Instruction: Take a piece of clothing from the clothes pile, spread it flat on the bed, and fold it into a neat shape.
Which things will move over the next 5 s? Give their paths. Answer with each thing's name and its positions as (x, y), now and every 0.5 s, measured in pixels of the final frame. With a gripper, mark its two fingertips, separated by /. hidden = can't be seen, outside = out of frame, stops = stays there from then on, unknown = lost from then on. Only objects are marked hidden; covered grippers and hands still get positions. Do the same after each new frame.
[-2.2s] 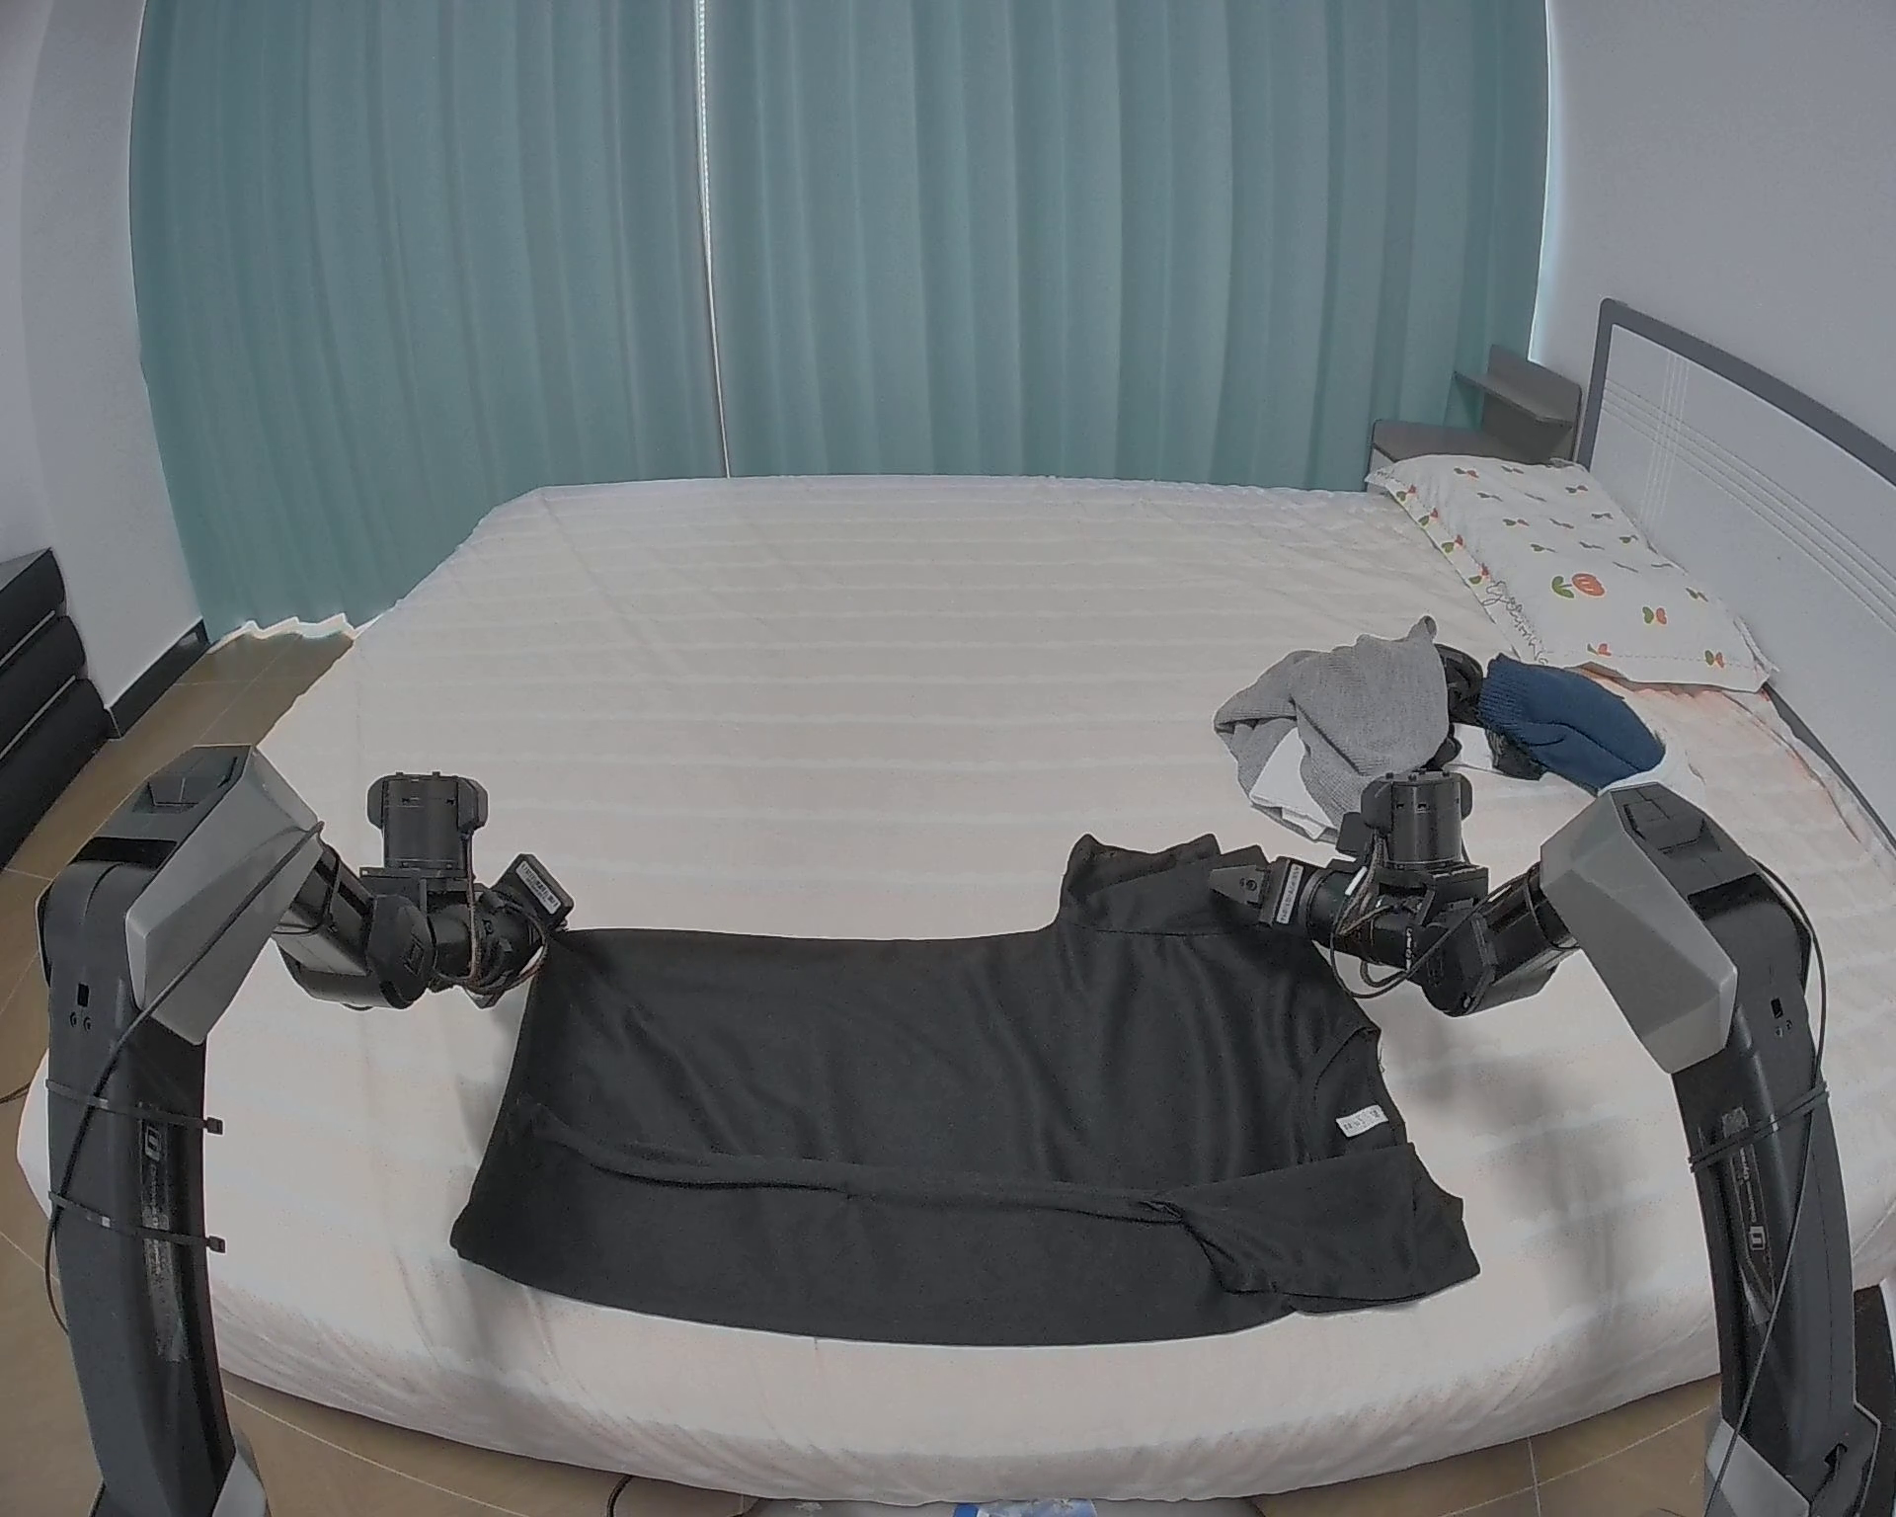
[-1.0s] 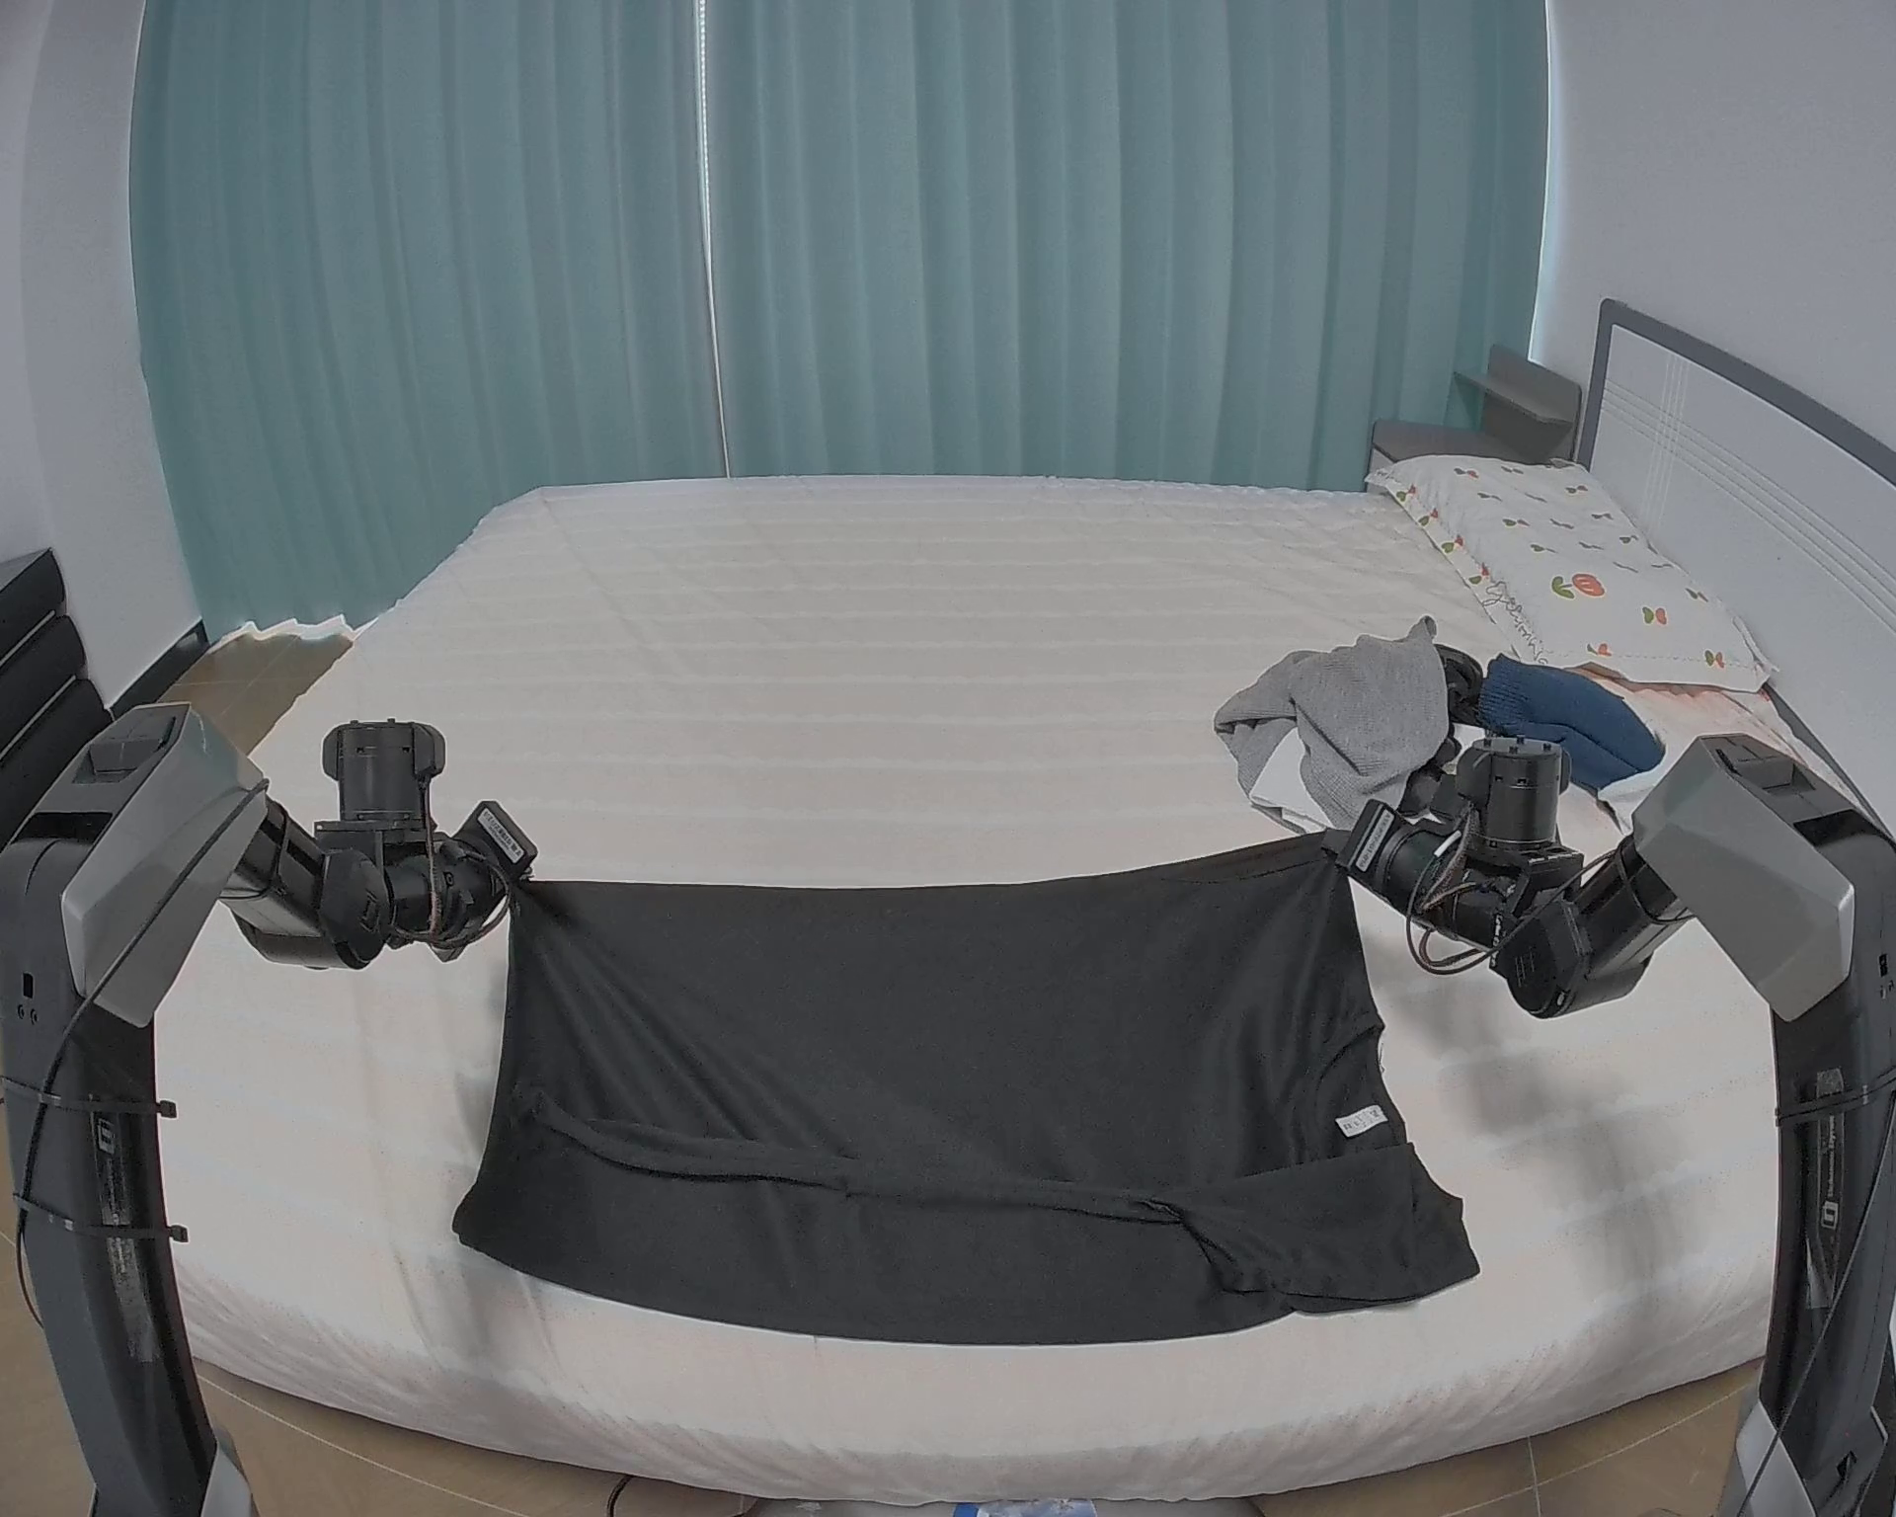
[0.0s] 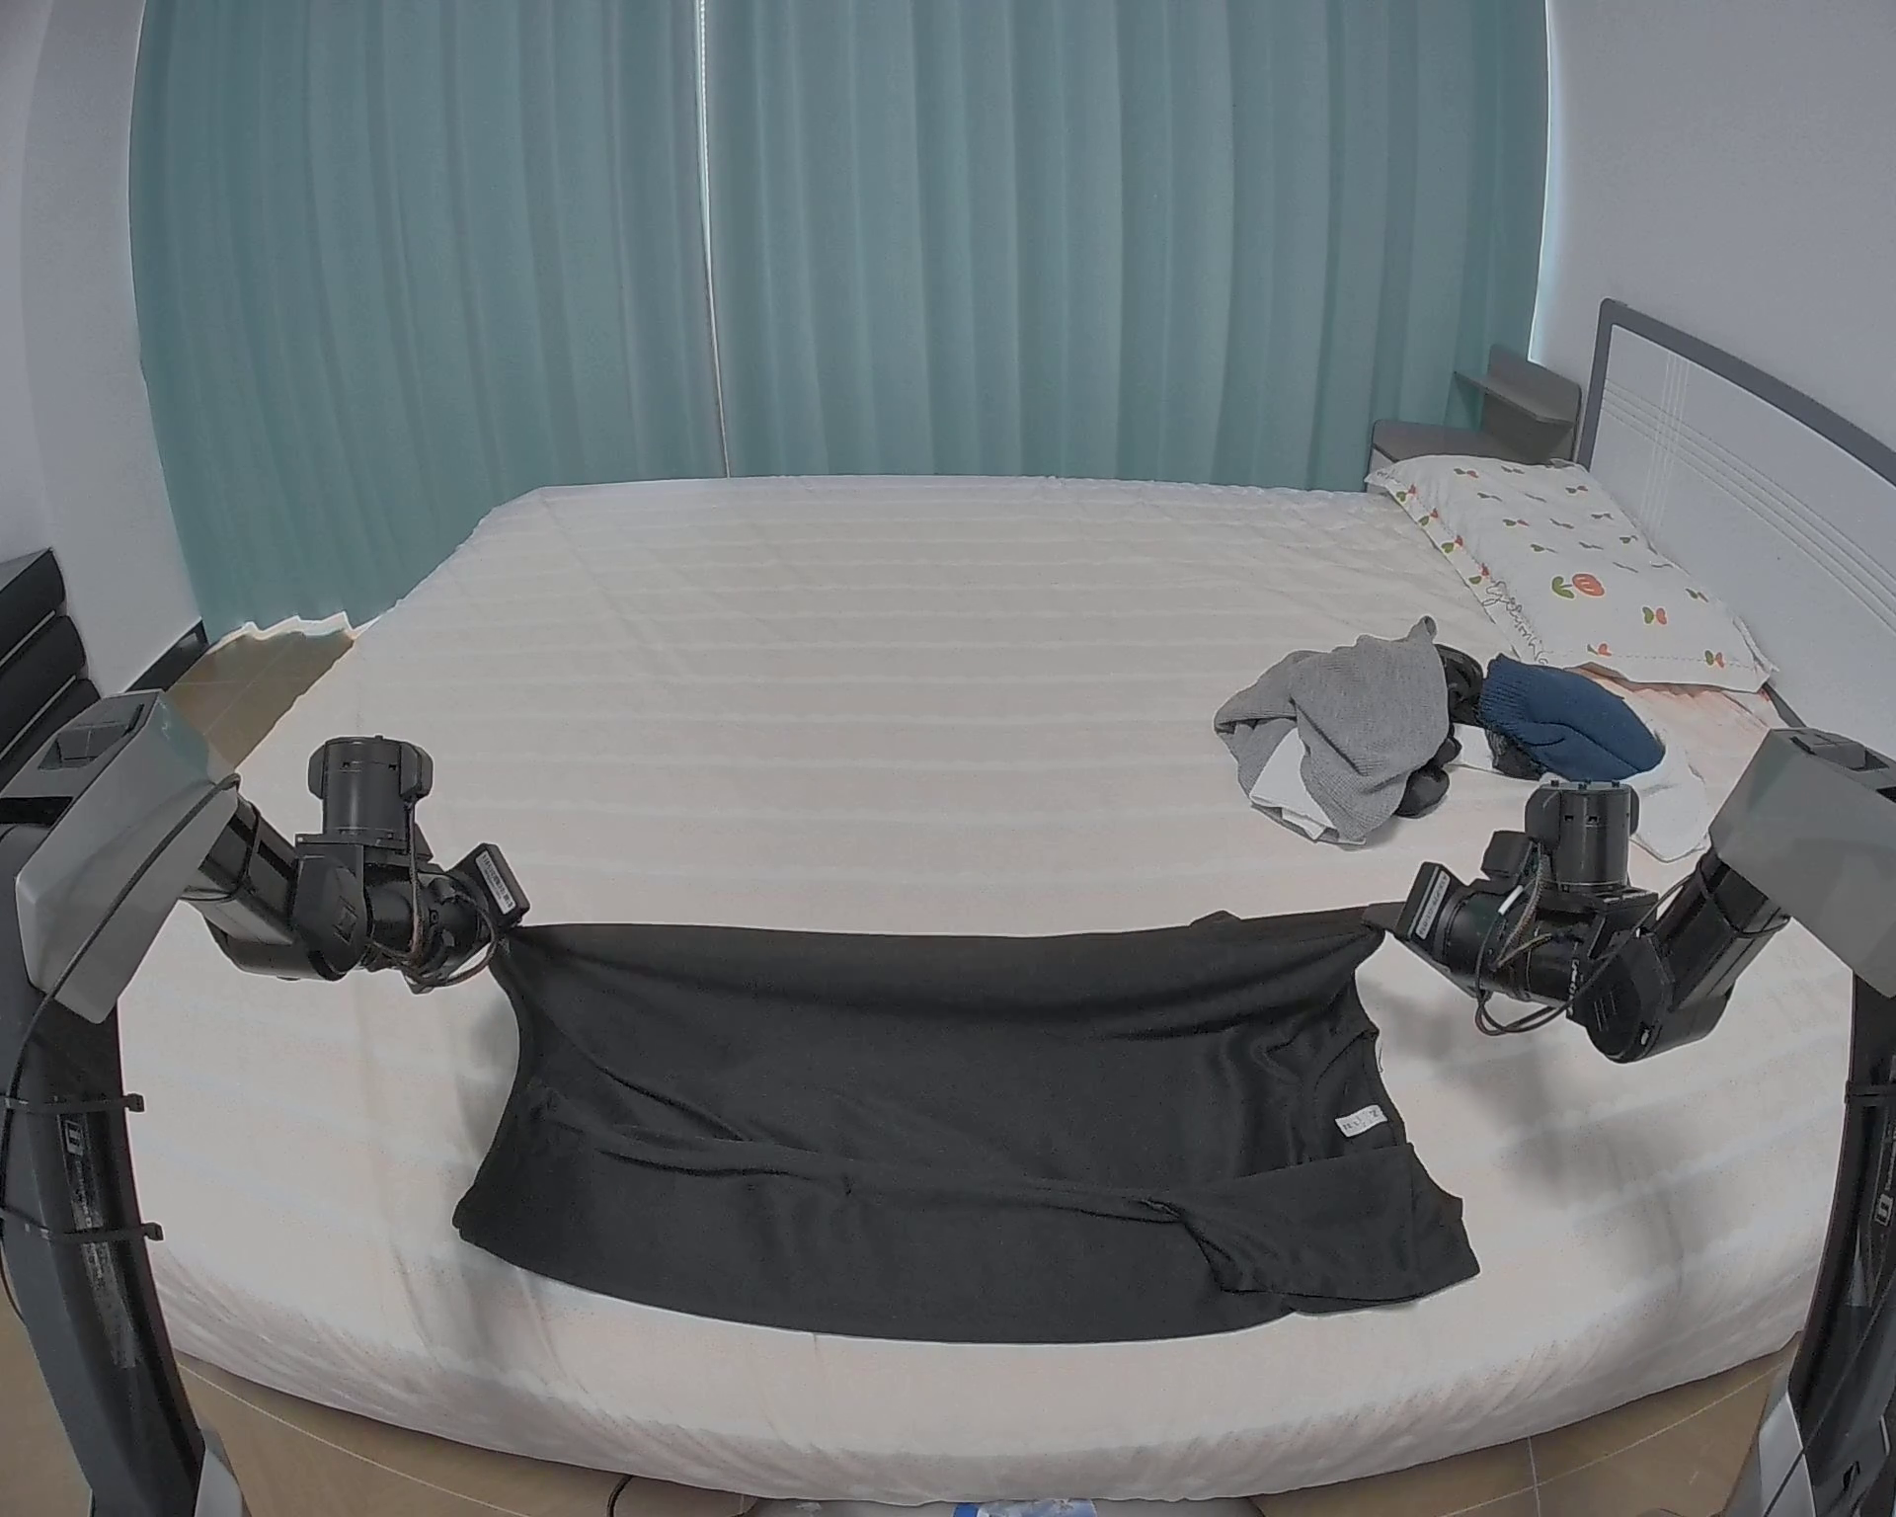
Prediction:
black T-shirt: (960, 1126) (969, 1167) stops
robot's left gripper: (508, 931)/(513, 927) (506, 1033)/(512, 1030) (511, 1072)/(527, 1066) (463, 1069)/(564, 1017) (486, 1036)/(577, 968) (495, 1094)/(576, 1008) (502, 1079)/(552, 1025) (514, 1032)/(519, 1027) (509, 984)/(513, 979) (509, 994)/(513, 988) (510, 1012)/(514, 1006)
robot's right gripper: (1377, 913)/(1382, 916) (1382, 1050)/(1387, 1052) (1370, 1108)/(1382, 1111) (1346, 1029)/(1428, 1068) (1350, 997)/(1422, 1061) (1365, 987)/(1426, 1081) (1370, 1000)/(1430, 1104) (1315, 1035)/(1393, 1131) (1271, 1022)/(1342, 1129) (1269, 986)/(1363, 1055) (1257, 977)/(1351, 1014)

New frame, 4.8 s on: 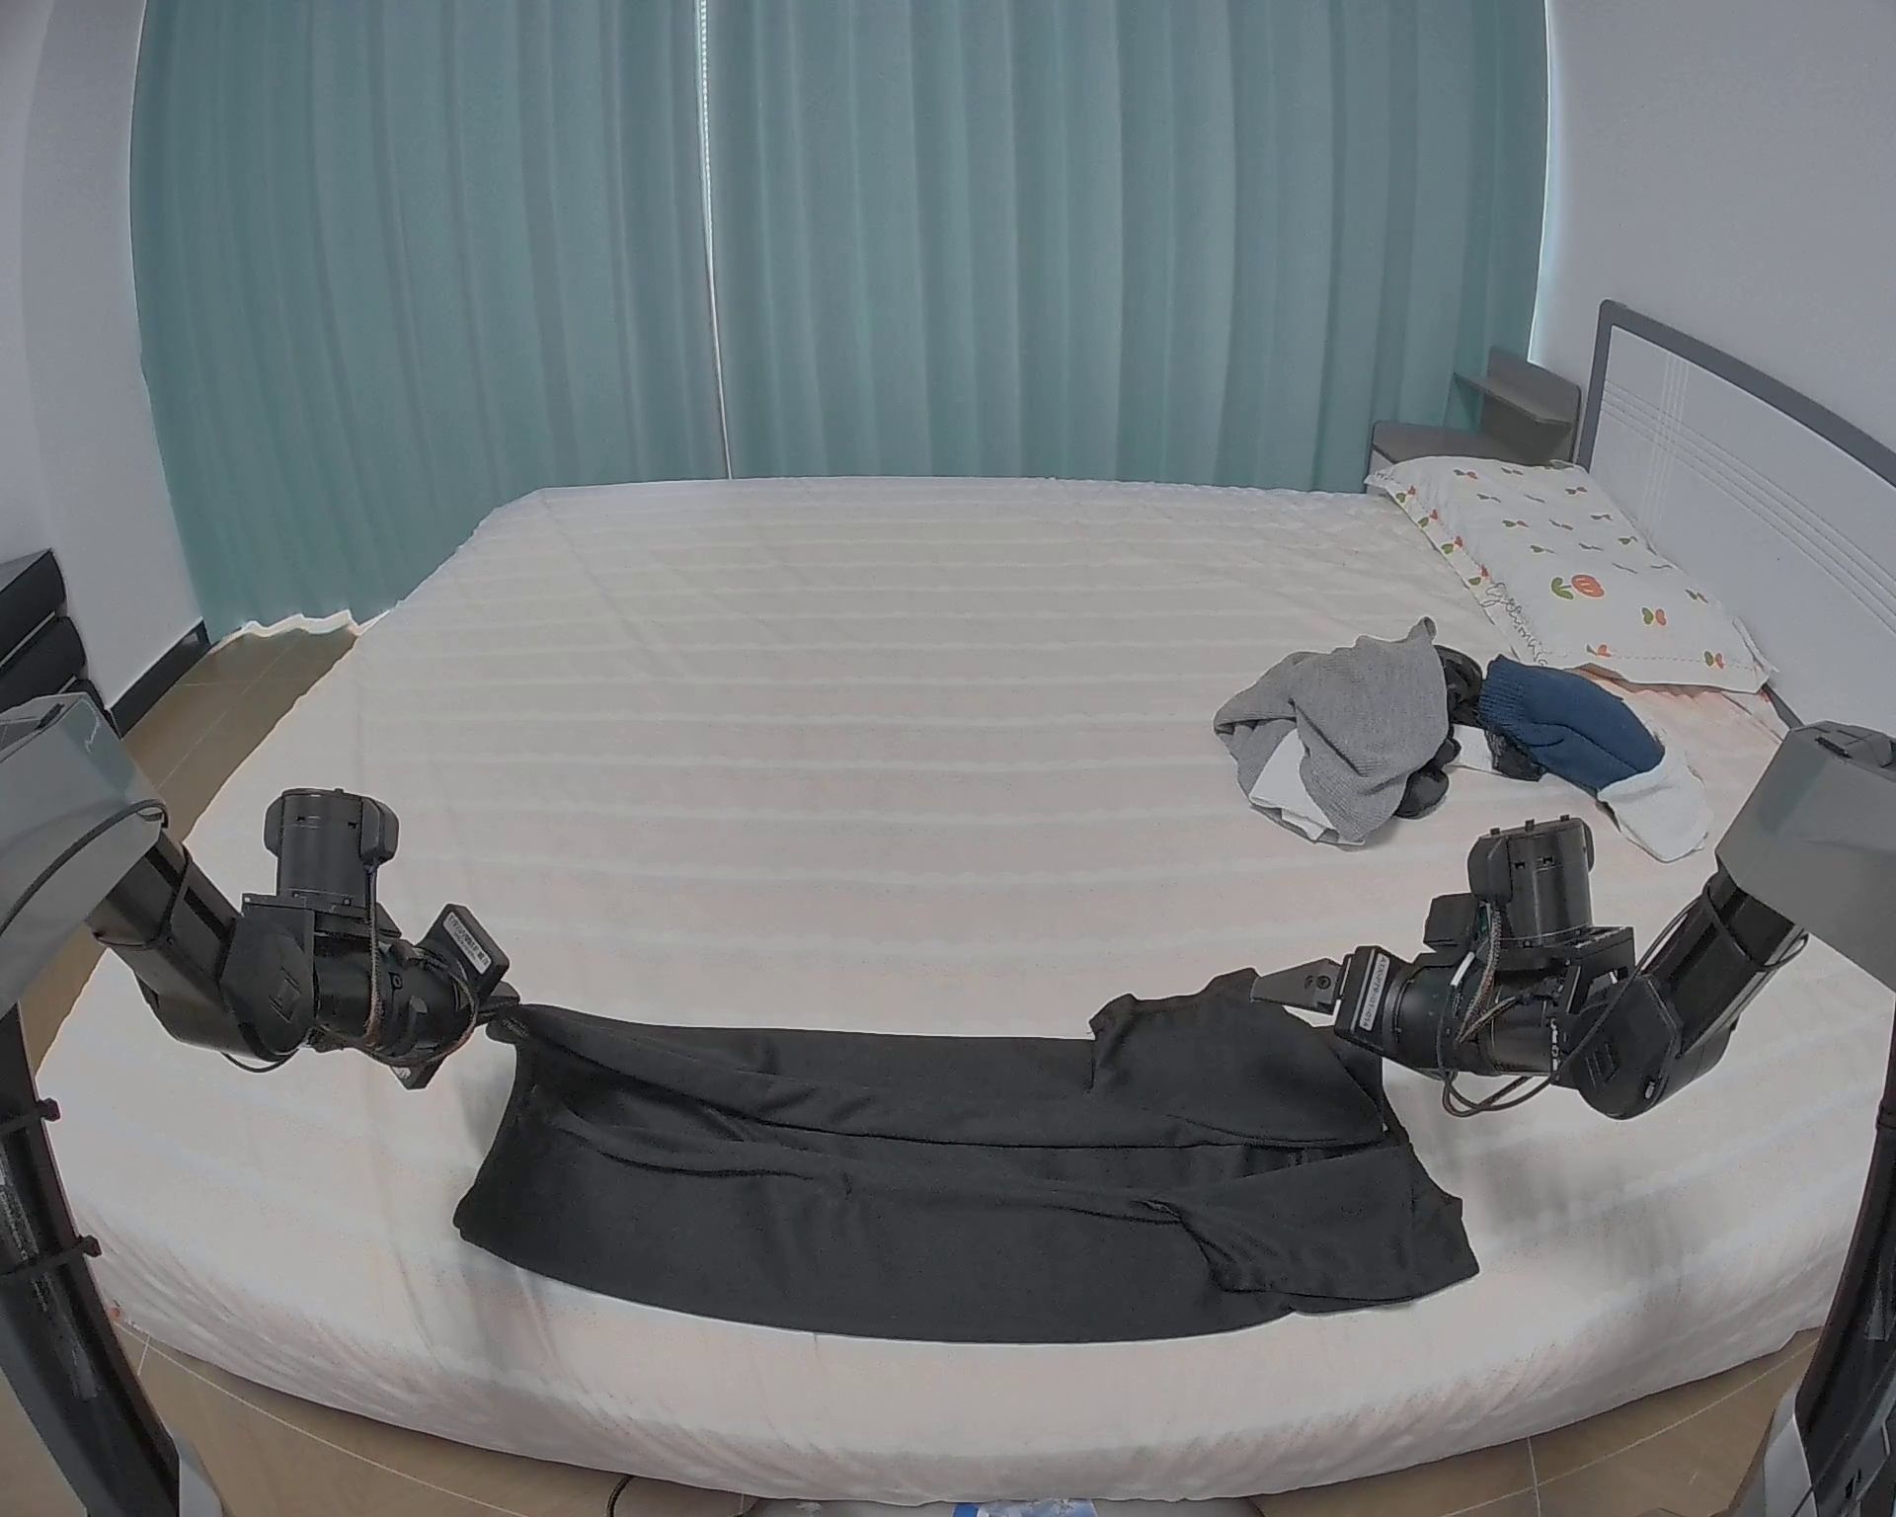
robot's left gripper: (510, 1007)/(514, 1001) (510, 1015)/(514, 1009) (511, 1016)/(515, 1011) (507, 1023)/(511, 1017) (498, 1024)/(502, 1018) (491, 1042)/(496, 1037) (493, 1046)/(498, 1041) (492, 1043)/(497, 1038) (491, 1041)/(495, 1036) (490, 1038)/(495, 1032) (484, 956)/(489, 950)
robot's right gripper: (1261, 975)/(1355, 1017) (1250, 1004)/(1341, 1034) (1323, 1050)/(1328, 1052) (1361, 1063)/(1365, 1064) (1378, 1085)/(1382, 1086) (1382, 1120)/(1388, 1121) (1321, 1060)/(1410, 1117) (1272, 1092)/(1370, 1184) (1251, 1062)/(1342, 1162) (1308, 1121)/(1312, 1126) (1312, 983)/(1316, 989)

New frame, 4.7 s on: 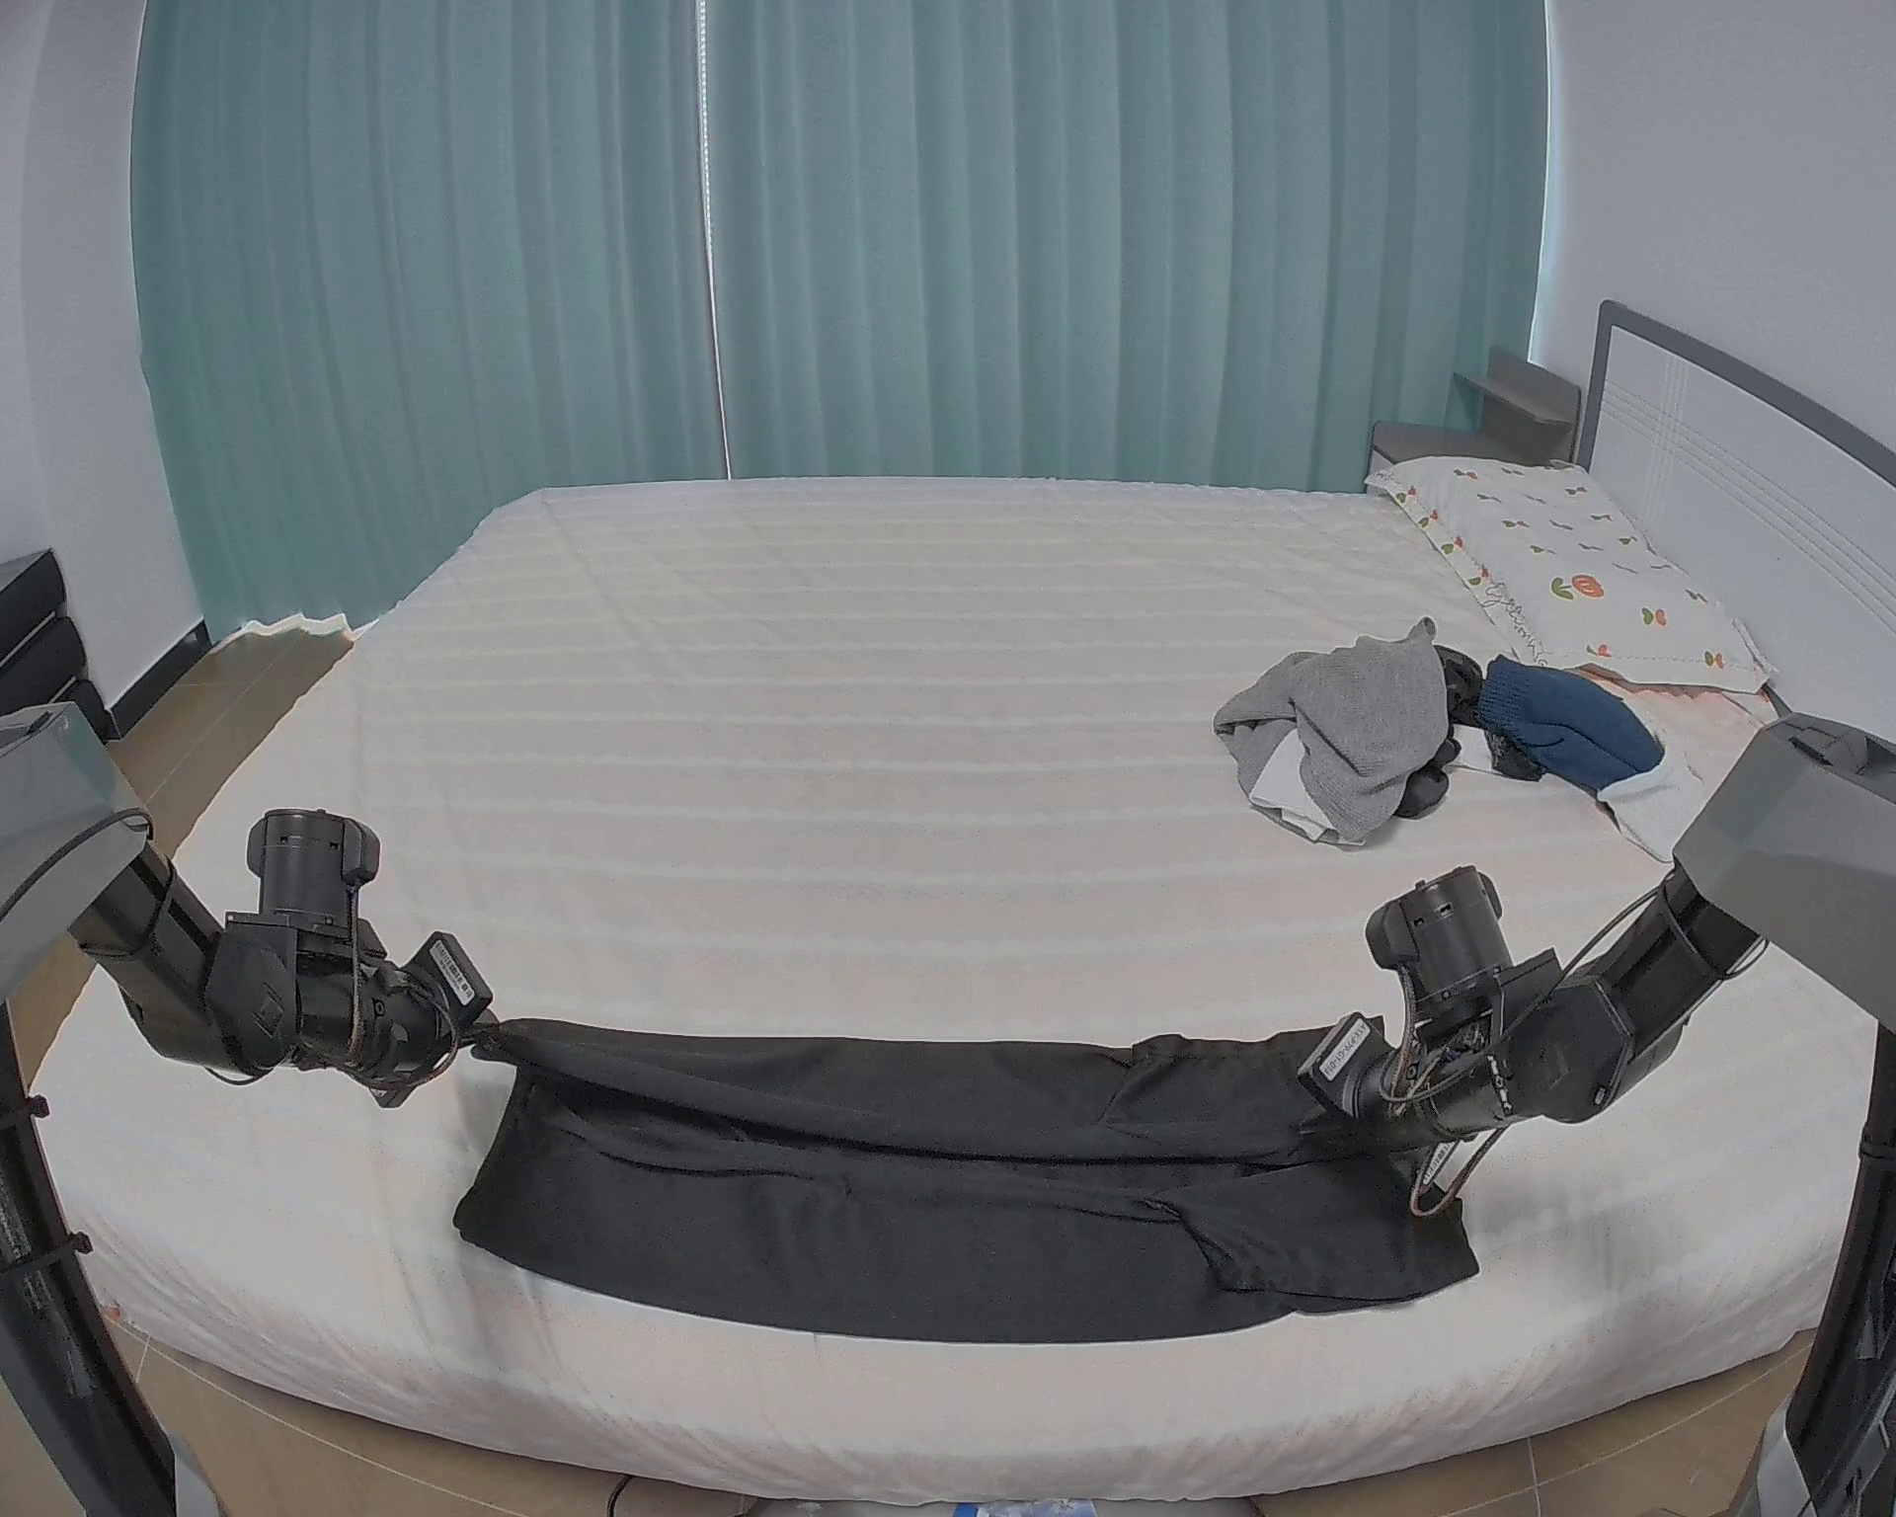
black T-shirt: (963, 1176) (956, 1137) (951, 1102) (954, 1089) (956, 1082) (956, 1128) (962, 1163) stops
robot's left gripper: (488, 1027)/(493, 1022) (477, 880)/(481, 874) (483, 886)/(487, 880) (487, 867)/(491, 861) (487, 875)/(491, 869) (475, 949)/(481, 944) (491, 1069)/(497, 1065) (461, 1109)/(541, 1064) (451, 1063)/(546, 992) (518, 1028)/(541, 1005) (502, 1018)/(507, 1013)
robot's right gripper: (1310, 1101)/(1315, 1106) (1322, 885)/(1326, 891) (1341, 840)/(1345, 845) (1360, 802)/(1364, 807) (1357, 802)/(1361, 807) (1361, 914)/(1366, 918) (1368, 1057)/(1373, 1060) (1310, 1064)/(1401, 1112) (1343, 973)/(1426, 1058) (1348, 945)/(1409, 1043) (1333, 952)/(1395, 1049)

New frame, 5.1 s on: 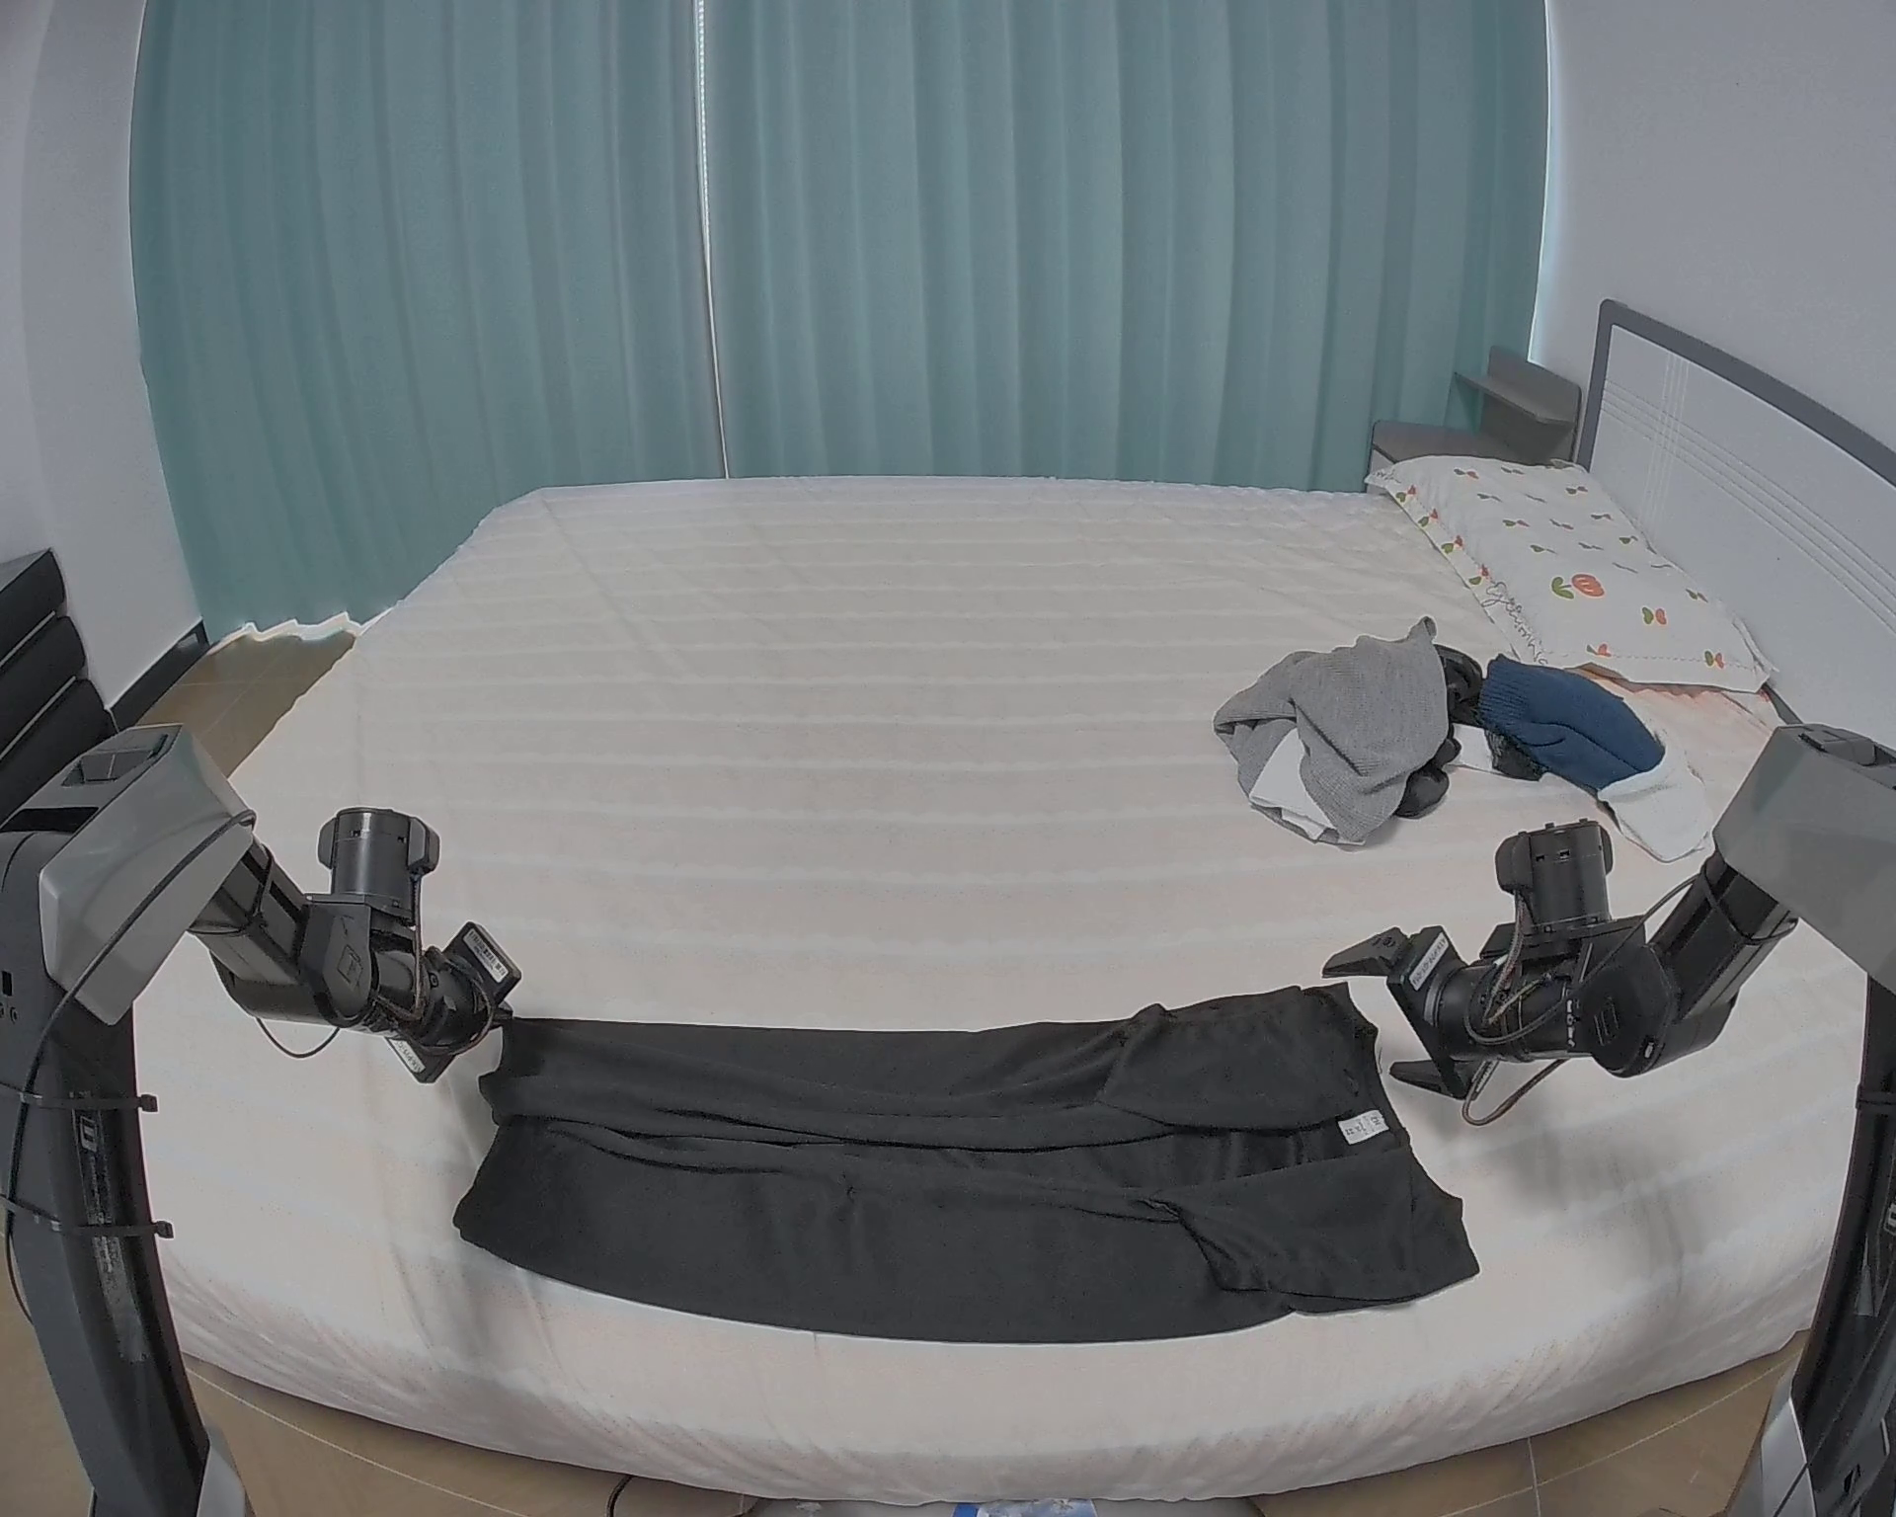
black T-shirt: (963, 1170) (963, 1170) (963, 1170) (965, 1172) (966, 1173) (966, 1173) (966, 1173) (964, 1150) (961, 1127) (960, 1108) (963, 1108)
robot's left gripper: (502, 1020)/(507, 1014) (503, 1027)/(511, 1018) (471, 1068)/(546, 981) (471, 1076)/(547, 989) (476, 1079)/(552, 992) (523, 1044)/(537, 1028) (518, 1030)/(524, 1024) (464, 1063)/(542, 972) (462, 1134)/(538, 1035) (475, 1176)/(555, 1084) (506, 1160)/(520, 1146)
robot's right gripper: (1330, 964)/(1394, 1061) (1295, 1016)/(1367, 1109) (1295, 1043)/(1330, 1090) (1335, 1099)/(1339, 1103) (1342, 1124)/(1347, 1129) (1330, 1022)/(1414, 1105) (1376, 962)/(1445, 1058) (1375, 975)/(1444, 1073) (1380, 1035)/(1451, 1133) (1382, 1048)/(1451, 1146) (1369, 1068)/(1440, 1163)

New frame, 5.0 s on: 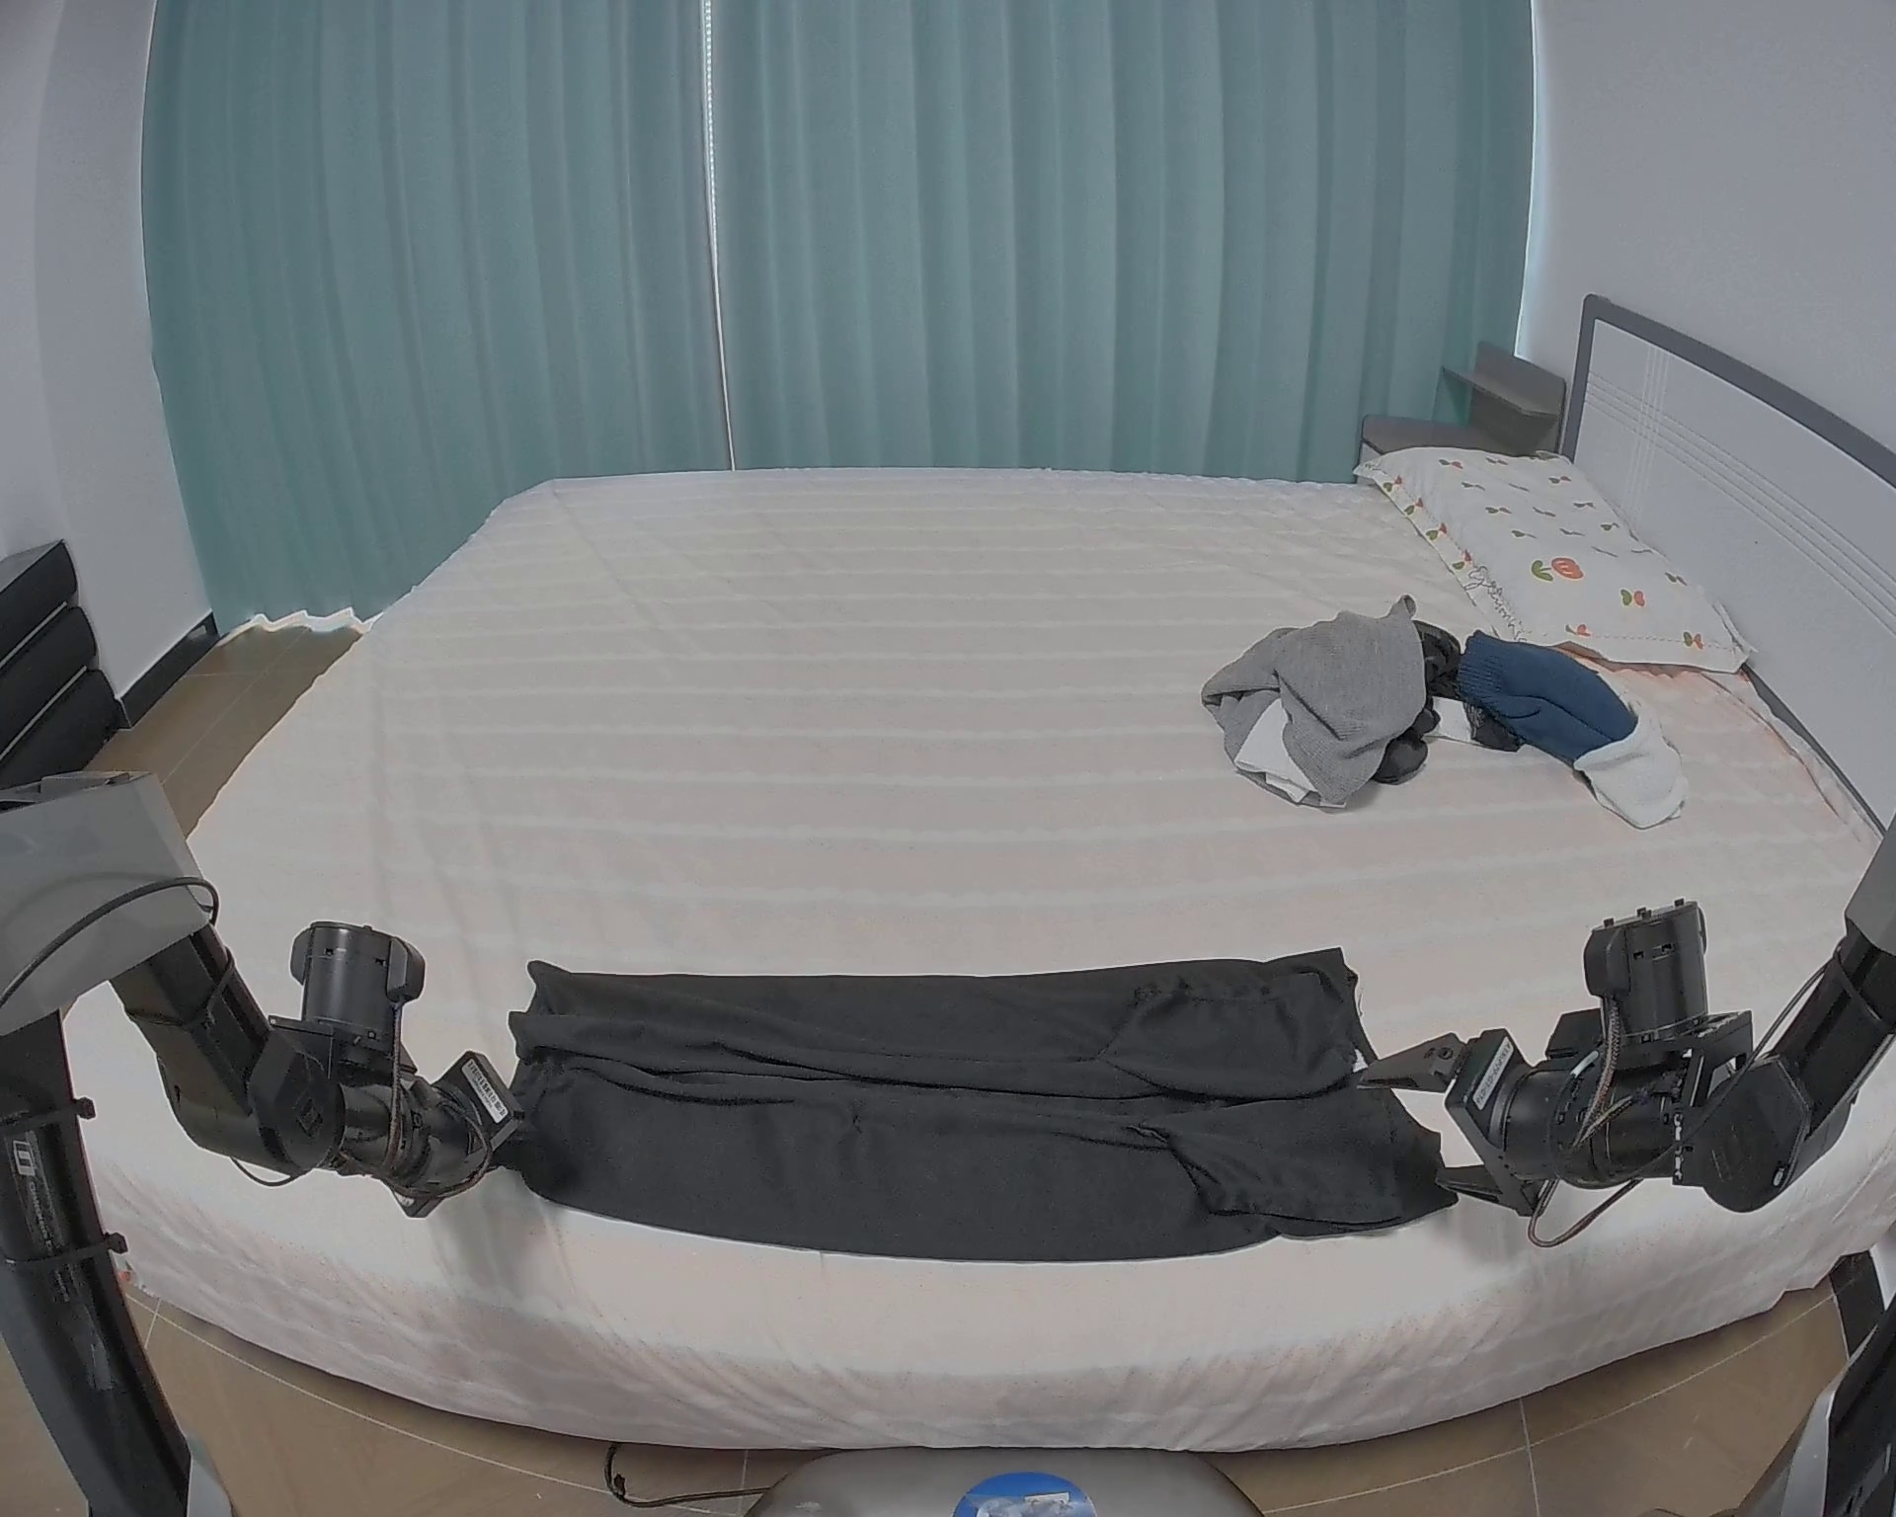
robot's left gripper: (506, 1160)/(520, 1146) (485, 1181)/(491, 1177) (476, 1171)/(482, 1167) (476, 1169)/(481, 1164) (455, 1163)/(461, 1159) (445, 1187)/(451, 1183) (408, 1216)/(497, 1166) (446, 1152)/(537, 1074) (522, 1130)/(569, 1092) (507, 1116)/(512, 1111) (504, 1117)/(509, 1113)
robot's right gripper: (1369, 1068)/(1440, 1163) (1344, 1110)/(1422, 1198) (1316, 1134)/(1396, 1220) (1329, 1155)/(1372, 1199) (1368, 1165)/(1373, 1170) (1381, 1171)/(1386, 1176) (1337, 1164)/(1414, 1226) (1394, 1065)/(1479, 1142) (1395, 1034)/(1474, 1115) (1318, 1066)/(1407, 1114) (1286, 1089)/(1376, 1122)

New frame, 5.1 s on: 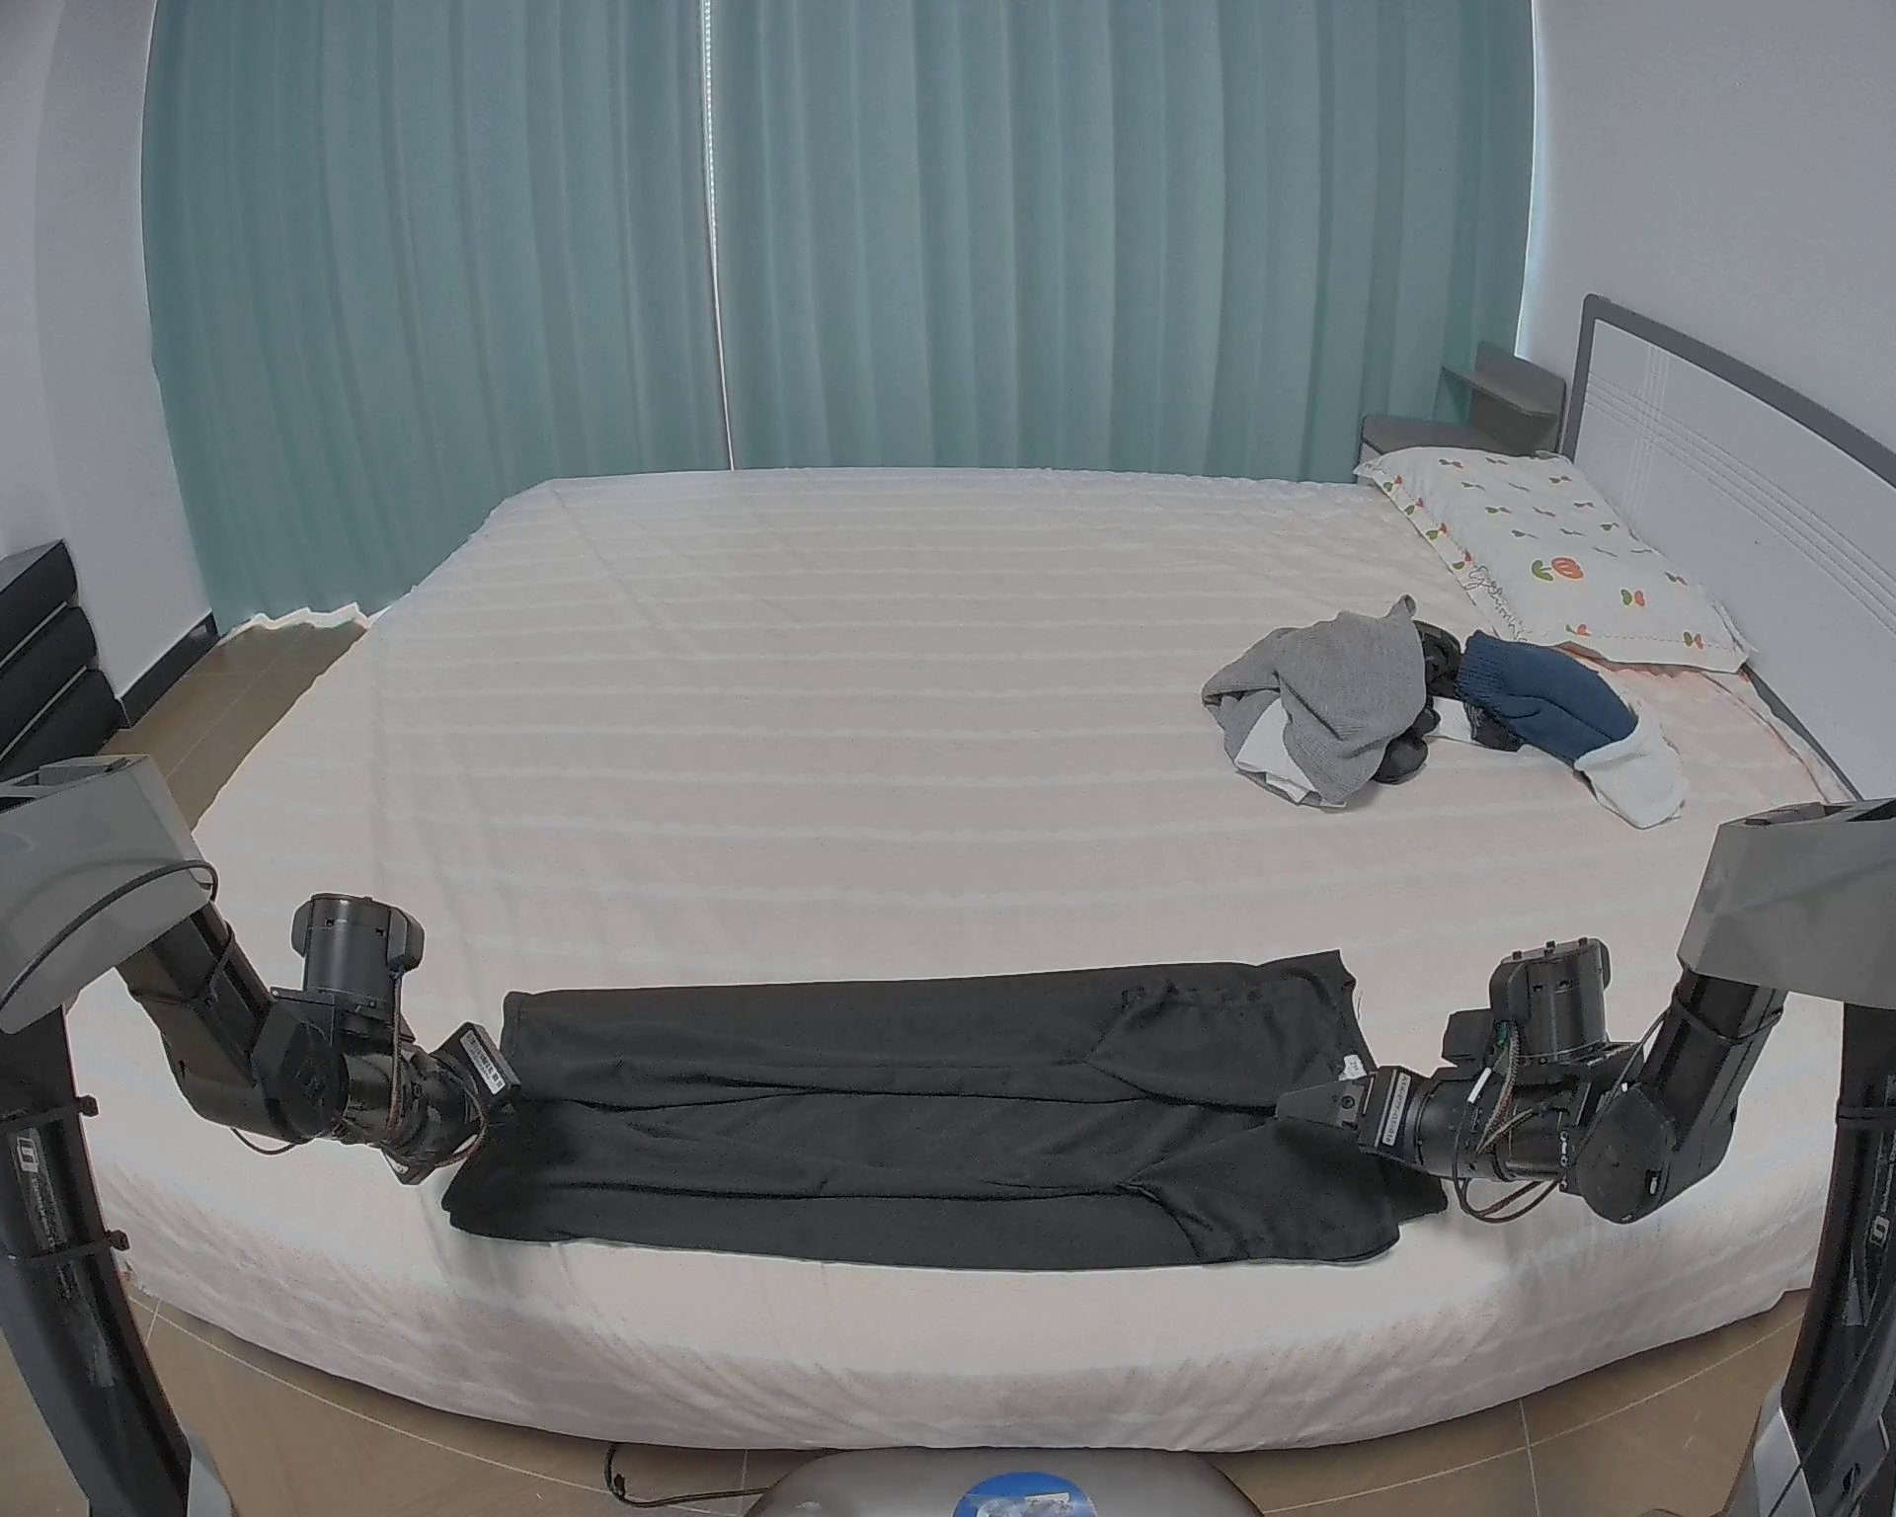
robot's left gripper: (504, 1117)/(509, 1113) (505, 1117)/(510, 1113) (505, 1119)/(510, 1115) (496, 1089)/(500, 1084) (502, 1090)/(507, 1084) (502, 1115)/(580, 1035) (485, 1116)/(569, 1060) (515, 1116)/(534, 1104) (484, 1102)/(488, 1098) stops
robot's right gripper: (1284, 1088)/(1373, 1122) (1351, 1073)/(1355, 1075) (1380, 1049)/(1384, 1052) (1371, 1049)/(1374, 1052) (1370, 1050)/(1374, 1054) (1367, 1049)/(1371, 1052) (1364, 1046)/(1367, 1050) (1365, 1044)/(1369, 1048) (1366, 1034)/(1370, 1038) (1368, 1023)/(1372, 1027) (1364, 1015)/(1367, 1019)

